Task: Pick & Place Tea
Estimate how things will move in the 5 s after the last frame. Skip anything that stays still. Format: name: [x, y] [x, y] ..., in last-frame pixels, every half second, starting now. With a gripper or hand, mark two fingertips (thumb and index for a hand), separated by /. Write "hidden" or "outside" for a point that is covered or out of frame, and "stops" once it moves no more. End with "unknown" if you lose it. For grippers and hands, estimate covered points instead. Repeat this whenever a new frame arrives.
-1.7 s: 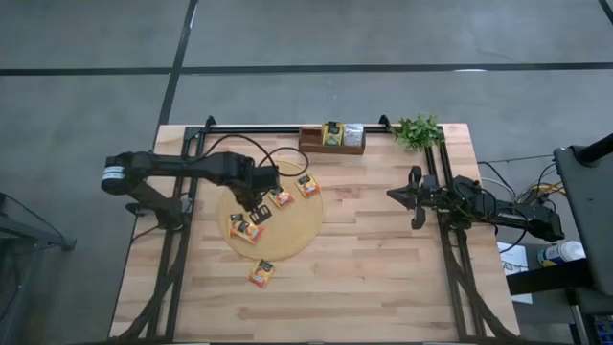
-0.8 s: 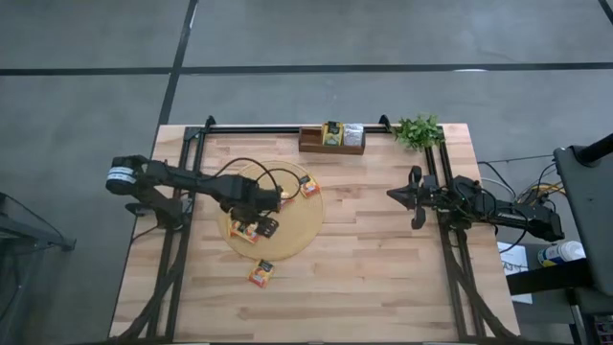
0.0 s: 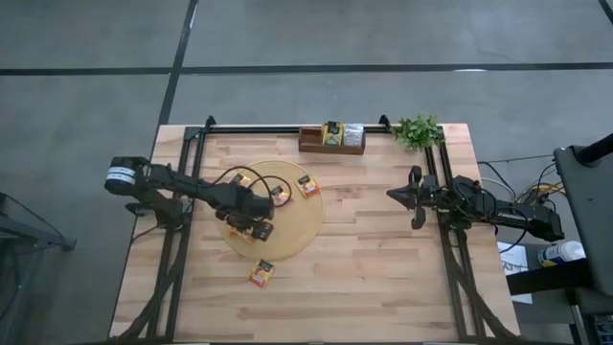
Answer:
robot's left gripper: [250, 229]/[262, 235] [253, 230]/[260, 234] [261, 230]/[262, 231] [274, 198]/[274, 198] [290, 161]/[291, 161] [316, 131]/[316, 131] [316, 130]/[316, 130] [317, 131]/[317, 132] [314, 128]/[314, 129] [314, 129]/[314, 133] [310, 122]/[311, 133]

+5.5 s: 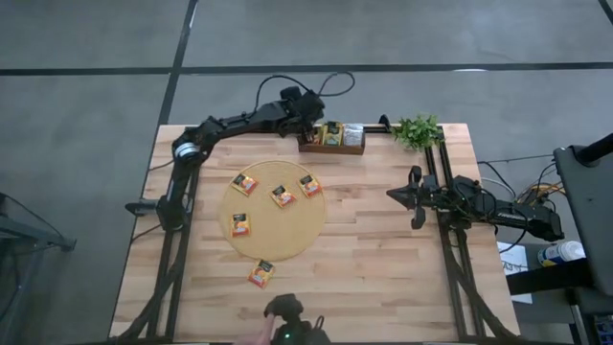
robot's left gripper: [301, 106]/[305, 117] [310, 120]/[313, 130] [304, 118]/[306, 127] [307, 120]/[310, 129] [309, 123]/[312, 132] [310, 124]/[312, 131] [311, 124]/[313, 130] [312, 126]/[312, 127] [315, 113]/[315, 113] [314, 121]/[314, 121] [306, 99]/[306, 99]

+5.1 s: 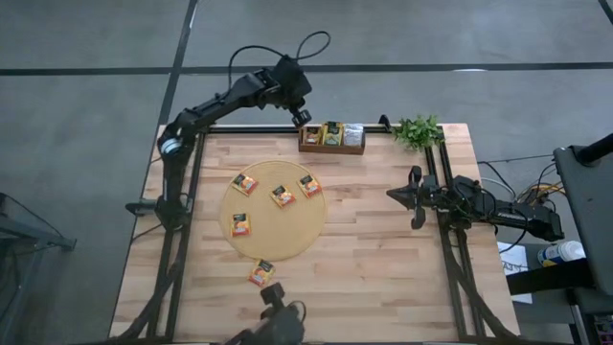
robot's left gripper: [303, 100]/[303, 100] [288, 119]/[288, 119] [264, 163]/[264, 164] [265, 215]/[263, 220] [270, 250]/[259, 265] [274, 262]/[263, 275] [273, 266]/[262, 278] [275, 267]/[264, 277] [278, 266]/[268, 276] [278, 263]/[268, 273] [278, 264]/[271, 271]

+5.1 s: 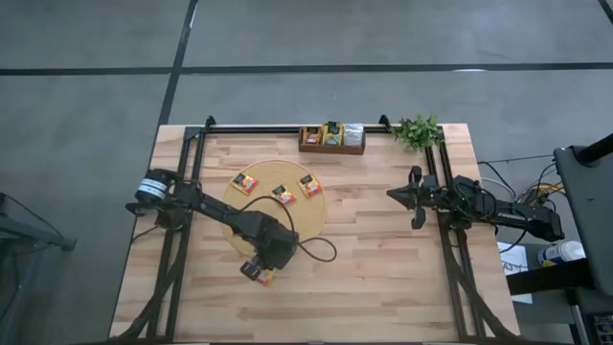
orange tea packet: [265, 273] [266, 273] [280, 259] [292, 242] [293, 241] [293, 241] [293, 241] [294, 240] [294, 239] hidden hidden
robot's left gripper: [278, 265]/[273, 270] [275, 267]/[275, 267] [287, 255]/[287, 255] [308, 221]/[308, 221] [307, 211]/[307, 212] [304, 221]/[296, 234] [293, 235]/[283, 251] [298, 236]/[288, 251] [298, 238]/[291, 250] [294, 235]/[293, 236] [307, 209]/[307, 209]

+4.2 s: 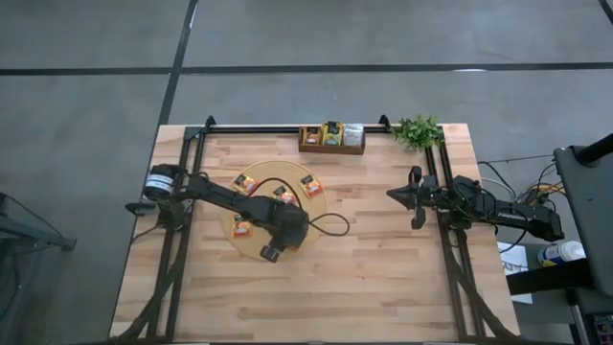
operator's hand: outside outside outside outside outside [294, 335]/[285, 332] [292, 333]/[284, 328] [292, 331]/[283, 325] [291, 330]/[281, 322] [289, 331]/[278, 322] [284, 334]/[273, 325]
robot's left gripper: [297, 238]/[292, 246] [298, 228]/[298, 228] [309, 196]/[309, 196] [302, 153]/[302, 153] [306, 146]/[306, 146] [312, 135]/[312, 135] [311, 135]/[311, 135] [311, 134]/[311, 136] [311, 134]/[312, 139] [303, 128]/[306, 140] [304, 131]/[307, 143]

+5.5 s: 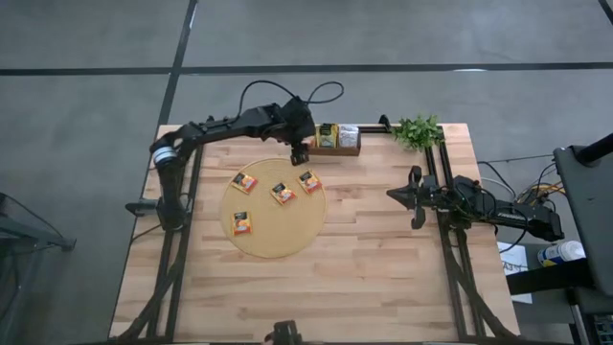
robot's left gripper: [307, 133]/[310, 146] [294, 143]/[296, 155] [279, 163]/[281, 176] [288, 181]/[291, 193] [288, 189]/[291, 200] [289, 191]/[293, 201] [289, 194]/[289, 194] [303, 168]/[303, 168] [302, 148]/[302, 148] [309, 143]/[309, 143] [310, 139]/[310, 139]

